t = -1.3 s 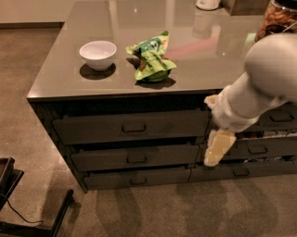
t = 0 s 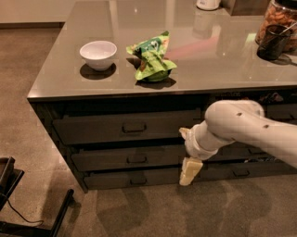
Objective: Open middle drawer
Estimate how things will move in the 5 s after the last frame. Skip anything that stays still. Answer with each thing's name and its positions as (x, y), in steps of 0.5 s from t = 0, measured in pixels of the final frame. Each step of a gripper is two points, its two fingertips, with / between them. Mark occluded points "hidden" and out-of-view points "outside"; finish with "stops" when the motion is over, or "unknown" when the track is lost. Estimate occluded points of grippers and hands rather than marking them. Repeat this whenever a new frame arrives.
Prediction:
robot gripper: (181, 131)/(184, 183) (169, 137)/(171, 186) (165, 141)/(166, 188) (164, 143)/(165, 189) (163, 144)/(164, 188) (161, 145)/(162, 187) (160, 143)/(161, 184) (158, 142)/(160, 181) (156, 143)/(158, 179) (155, 143)/(156, 177) (153, 144)/(155, 176)

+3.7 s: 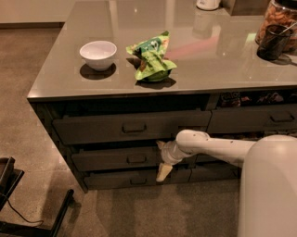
dark gray drawer with metal handle: (135, 157) (135, 157) (135, 157) (135, 158) (135, 160) (135, 162) stops
robot gripper: (157, 142)/(159, 180) (156, 143)/(157, 179) (154, 143)/(156, 177) (153, 145)/(154, 174) (152, 150)/(153, 170) (152, 153)/(153, 168) (152, 155)/(153, 169) (152, 156)/(153, 170) (151, 156)/(153, 170) (154, 151)/(157, 181) (156, 151)/(160, 189)

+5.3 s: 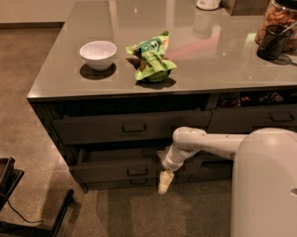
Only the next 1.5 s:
dark gray drawer with metal handle: (135, 164) (135, 168) (135, 171) (135, 174)
robot gripper: (158, 153)/(161, 192) (161, 157)/(164, 196) (164, 161)/(167, 200) (167, 164)/(169, 203)

